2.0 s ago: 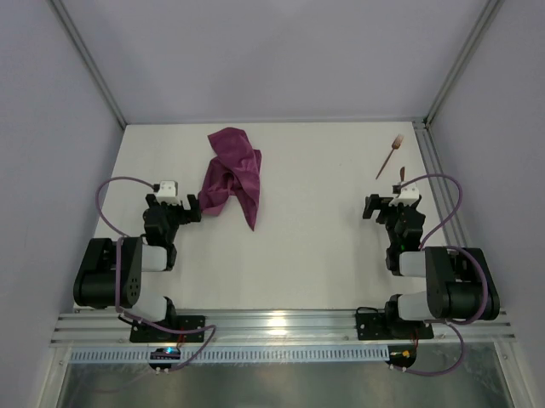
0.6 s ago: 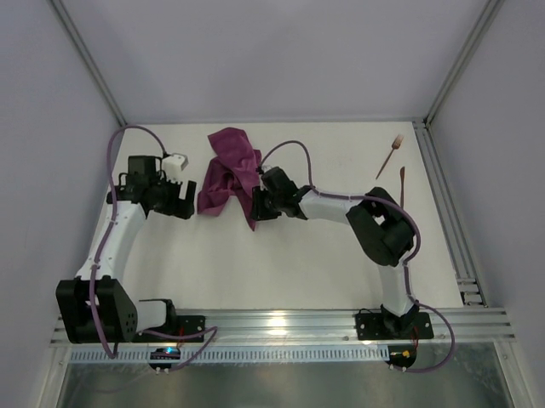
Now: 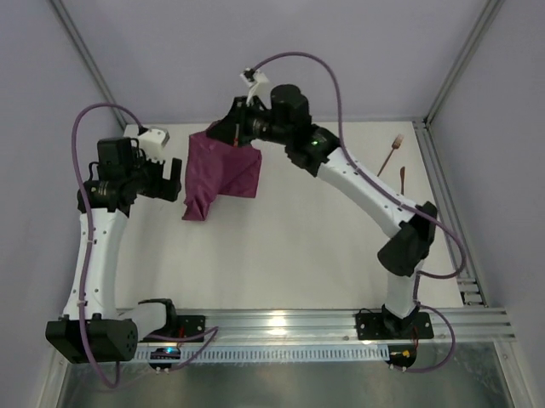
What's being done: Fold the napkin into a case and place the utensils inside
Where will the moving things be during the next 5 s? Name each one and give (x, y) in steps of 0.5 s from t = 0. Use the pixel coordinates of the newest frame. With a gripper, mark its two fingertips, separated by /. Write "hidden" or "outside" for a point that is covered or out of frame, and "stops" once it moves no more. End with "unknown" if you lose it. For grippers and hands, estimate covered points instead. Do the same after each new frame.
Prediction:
purple napkin: (219, 168) (250, 218) (256, 223) (256, 220) (264, 193) (274, 157) (264, 173) (255, 127) (270, 158) (274, 199) (274, 207)
robot's left gripper: (151, 179)/(181, 187) (186, 195)/(205, 207) (234, 267)/(235, 293) (224, 279)/(220, 303) (217, 247)/(217, 247) (137, 138)/(137, 138) (158, 139)/(158, 139) (156, 89)/(156, 89) (195, 177)/(195, 177) (202, 242)/(202, 242) (200, 246)/(200, 246)
robot's right gripper: (209, 133)/(209, 133) (305, 182)/(305, 182) (316, 210)/(316, 210) (317, 209)/(317, 209) (318, 197)/(318, 197) (359, 131)/(359, 131) (332, 149)/(332, 149) (340, 69)/(340, 69) (343, 165)/(343, 165) (339, 237)/(346, 241) (337, 210)/(359, 203)

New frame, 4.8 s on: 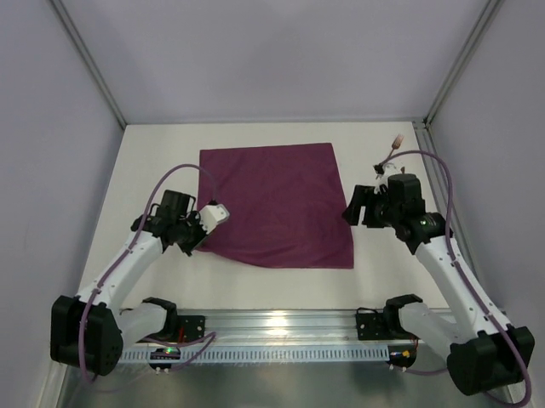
purple napkin: (274, 207) (274, 207) (274, 207) (273, 207) (269, 209) (265, 210) (263, 206) (262, 197) (261, 190) stops
robot's left gripper: (201, 245)/(201, 245) (199, 251)/(199, 251) (199, 251)/(199, 251) (200, 251)/(200, 251) (200, 249)/(200, 249) (193, 249)/(193, 249) (187, 212)/(187, 212) (193, 175)/(193, 175) (197, 165)/(197, 165) stops
robot's right gripper: (345, 214)/(366, 216) (347, 273)/(350, 255) (349, 274)/(349, 258) (350, 267)/(349, 260) (351, 267)/(351, 267) (350, 259)/(350, 259) (333, 210)/(333, 210) (325, 167)/(325, 167) (327, 162)/(327, 162) (325, 158)/(325, 158) (327, 165)/(327, 165)

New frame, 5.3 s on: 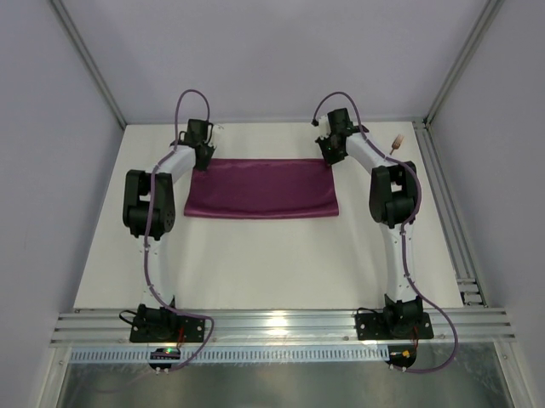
robot's left gripper: (199, 167)/(199, 167) (198, 163)/(198, 163) (196, 160)/(196, 160) (197, 161)/(197, 161) (188, 156)/(202, 162) (194, 191)/(197, 192) (193, 210)/(196, 211) (185, 195)/(196, 204) (187, 207)/(195, 218) (190, 216)/(190, 216) (189, 231)/(189, 231)
robot's right gripper: (327, 165)/(327, 165) (326, 163)/(326, 163) (324, 158)/(324, 158) (325, 155)/(325, 155) (325, 153)/(333, 150) (318, 190)/(318, 190) (327, 217)/(327, 217) (331, 205)/(340, 207) (328, 210)/(335, 212) (333, 213)/(333, 213) (339, 224)/(341, 224)

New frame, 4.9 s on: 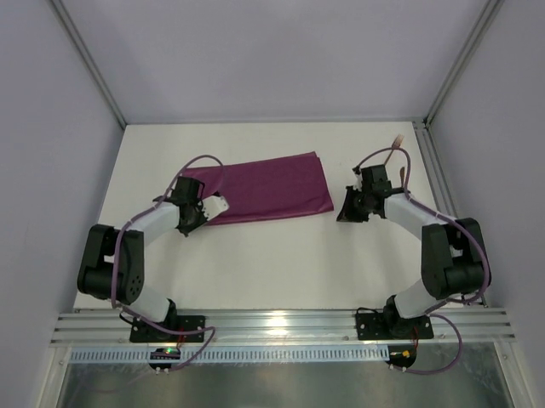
purple napkin: (256, 191) (255, 194) (255, 195) (264, 209) (269, 228) stops
robot's left gripper: (188, 228)/(188, 228) (188, 234)/(188, 234) (188, 236)/(188, 236) (190, 240)/(190, 240) (193, 259)/(194, 261) (198, 241)/(200, 245) (195, 257)/(196, 258) (194, 254)/(195, 255) (193, 252)/(194, 253) (191, 249)/(192, 250) (190, 253)/(192, 256)
robot's right gripper: (338, 220)/(338, 220) (326, 200)/(338, 202) (329, 208)/(330, 208) (339, 229)/(339, 229) (347, 255)/(347, 255) (345, 237)/(349, 238) (289, 250)/(289, 250) (245, 251)/(245, 251) (258, 263)/(258, 263) (300, 261)/(300, 261) (282, 242)/(282, 242)

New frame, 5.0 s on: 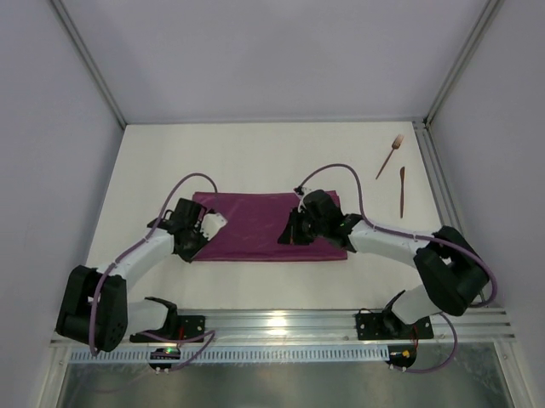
purple napkin: (267, 227) (267, 227) (267, 227) (267, 227) (267, 228) (267, 228) (272, 229) (267, 230) (252, 231) (235, 233) (231, 233)
robot's right gripper: (279, 242)/(279, 242) (296, 254)/(296, 254) (333, 255)/(333, 255) (350, 252)/(353, 254) (346, 258)/(355, 263) (343, 257)/(347, 260) (352, 256)/(352, 256) (332, 242)/(332, 242) (244, 241)/(244, 241) (208, 255)/(208, 255) (202, 256)/(202, 256)

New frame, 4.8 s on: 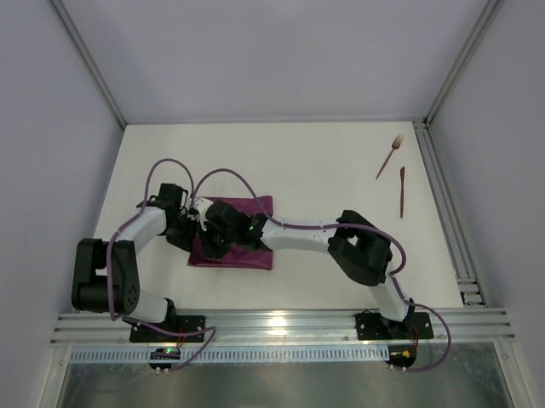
robot's left gripper: (190, 250)/(191, 250) (189, 249)/(189, 250) (188, 250)/(188, 250) (178, 246)/(182, 247) (176, 238)/(182, 241) (181, 249)/(186, 252) (184, 256)/(189, 258) (183, 256)/(188, 258) (185, 255)/(190, 258) (212, 258)/(215, 266) (214, 270)/(215, 279)
robot's right gripper: (203, 256)/(203, 256) (194, 252)/(194, 252) (192, 255)/(192, 255) (188, 258)/(195, 252) (219, 253)/(229, 245) (248, 267)/(253, 260) (251, 267)/(256, 261) (255, 264)/(255, 264) (267, 260)/(267, 260) (274, 264)/(274, 264) (272, 264)/(272, 264)

